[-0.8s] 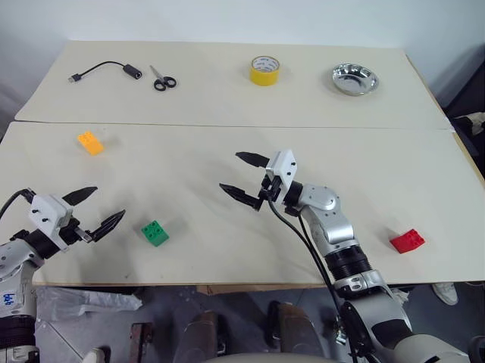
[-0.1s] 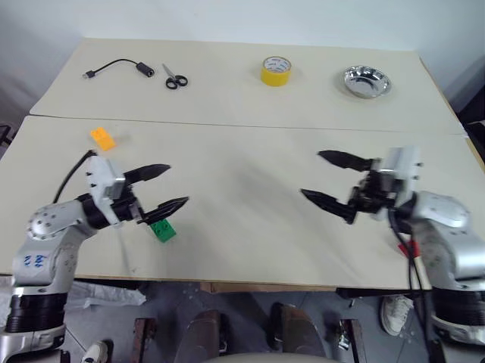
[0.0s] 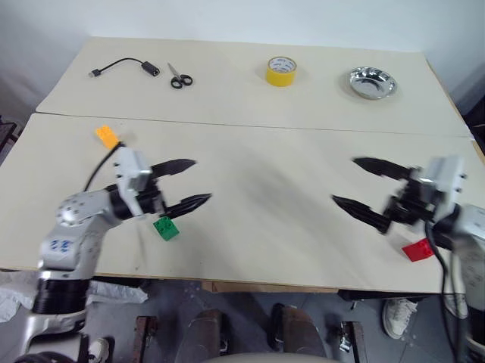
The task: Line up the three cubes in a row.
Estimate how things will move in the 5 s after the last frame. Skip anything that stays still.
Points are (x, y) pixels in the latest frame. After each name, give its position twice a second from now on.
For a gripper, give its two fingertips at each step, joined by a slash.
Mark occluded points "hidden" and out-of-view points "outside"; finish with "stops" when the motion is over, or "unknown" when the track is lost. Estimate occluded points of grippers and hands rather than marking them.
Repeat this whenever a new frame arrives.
red toy block: (421, 249) (416, 246) (421, 251) (407, 233) (335, 203) (283, 192) (277, 194) (276, 194) (283, 194) (283, 194) (279, 194)
green toy block: (166, 228) (164, 229) (169, 226) (165, 228) (162, 229) (160, 231) (157, 233) (158, 231) (174, 204) (212, 188) (227, 190)
orange toy block: (108, 137) (104, 139) (112, 135) (106, 137) (102, 138) (97, 139) (92, 141) (95, 141) (106, 137) (104, 137) (97, 139)
left gripper: (196, 162)/(212, 194) (249, 178)/(254, 213) (244, 178)/(249, 213) (241, 180)/(246, 216) (209, 176)/(217, 209) (174, 176)/(187, 206) (114, 194)/(135, 216) (117, 216)/(139, 243) (162, 195)/(178, 213) (214, 182)/(221, 198) (225, 168)/(227, 191)
right gripper: (352, 160)/(331, 196) (483, 231)/(469, 264) (439, 227)/(411, 245) (415, 220)/(398, 235) (336, 192)/(330, 209) (277, 178)/(279, 202) (280, 166)/(284, 207) (318, 206)/(318, 245) (324, 204)/(321, 243) (334, 201)/(326, 240) (325, 192)/(315, 230)

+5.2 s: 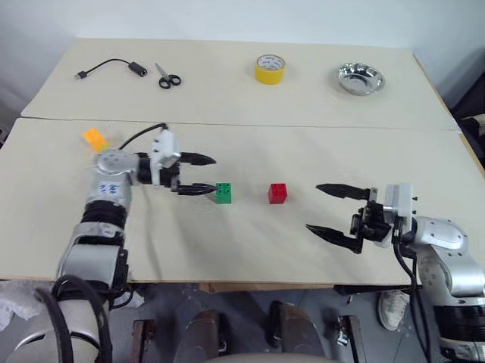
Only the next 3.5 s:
orange toy block: (95, 139) (107, 135) (102, 137) (99, 138) (95, 134) (146, 156) (171, 186) (169, 188)
left gripper: (217, 162)/(218, 188) (52, 199)/(91, 204) (61, 166)/(99, 159) (86, 136)/(120, 135) (86, 136)/(105, 134) (137, 152)/(149, 164) (162, 176)/(165, 194) (131, 170)/(139, 196)
right gripper: (315, 187)/(305, 225) (261, 170)/(253, 212) (269, 141)/(252, 178) (277, 138)/(255, 171) (277, 141)/(255, 173) (301, 152)/(280, 185) (312, 157)/(293, 191) (326, 170)/(315, 206)

